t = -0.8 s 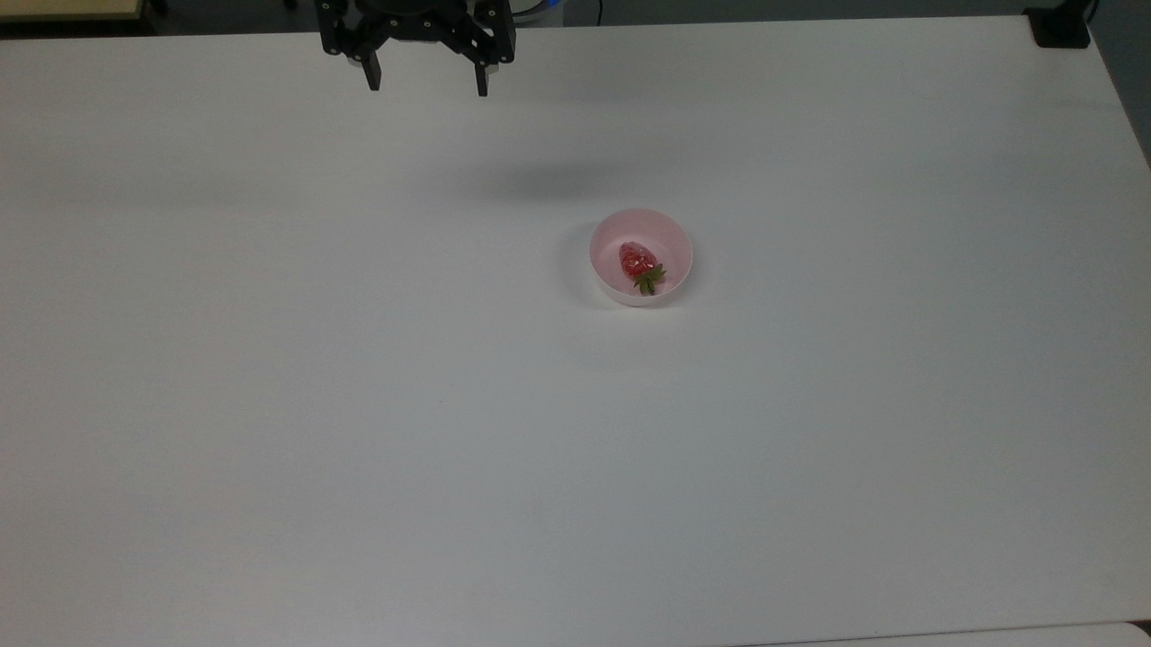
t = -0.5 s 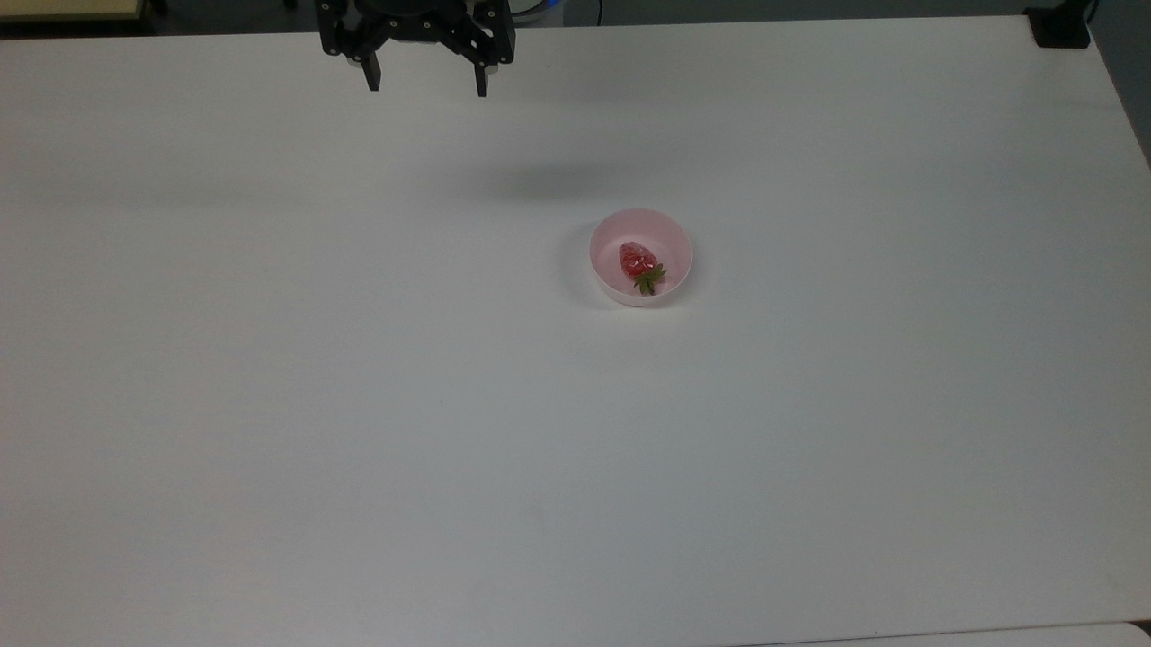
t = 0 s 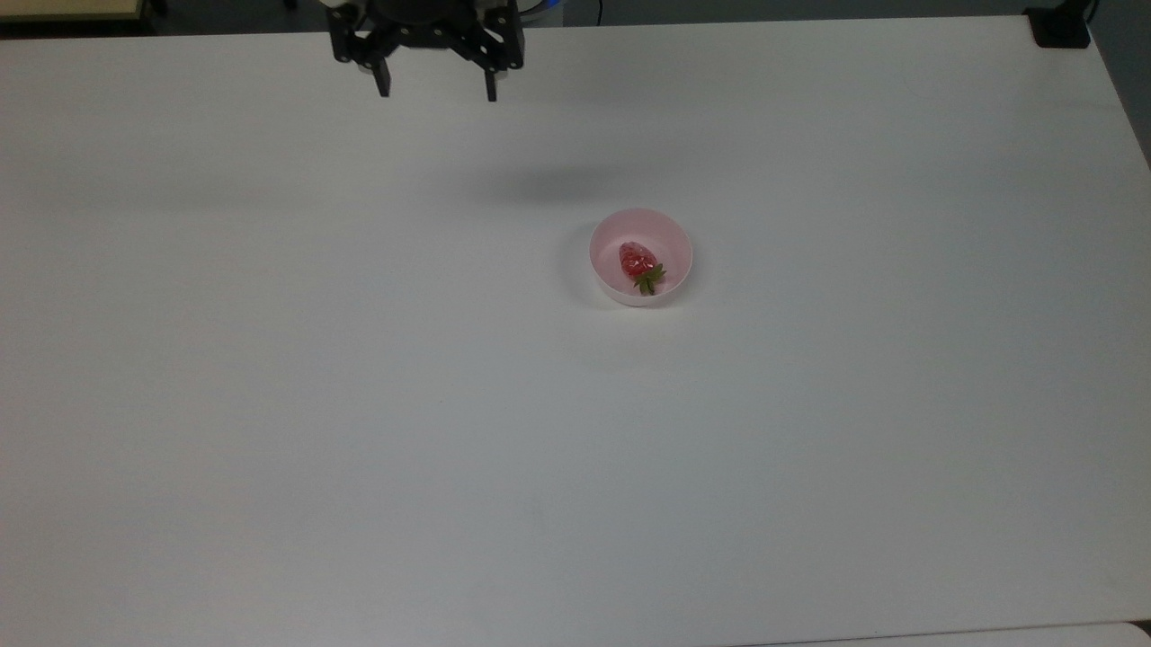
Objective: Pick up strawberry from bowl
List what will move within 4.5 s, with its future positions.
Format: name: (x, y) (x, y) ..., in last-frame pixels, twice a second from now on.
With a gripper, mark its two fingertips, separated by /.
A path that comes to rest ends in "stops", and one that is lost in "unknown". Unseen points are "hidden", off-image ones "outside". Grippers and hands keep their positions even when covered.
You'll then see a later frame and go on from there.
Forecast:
red toy strawberry: (640, 268) (640, 268) (640, 268) (642, 268) (650, 273) (655, 278) (612, 273) (499, 276) (438, 292) (446, 304)
gripper: (392, 90)/(488, 95) (542, 205)/(627, 196) (585, 248)/(651, 237) (611, 265)/(672, 253) (622, 273)/(677, 261) (631, 273)/(663, 267) (617, 266)/(653, 260) (425, 266)/(462, 264) (406, 272)/(468, 267) (353, 140)/(448, 141)

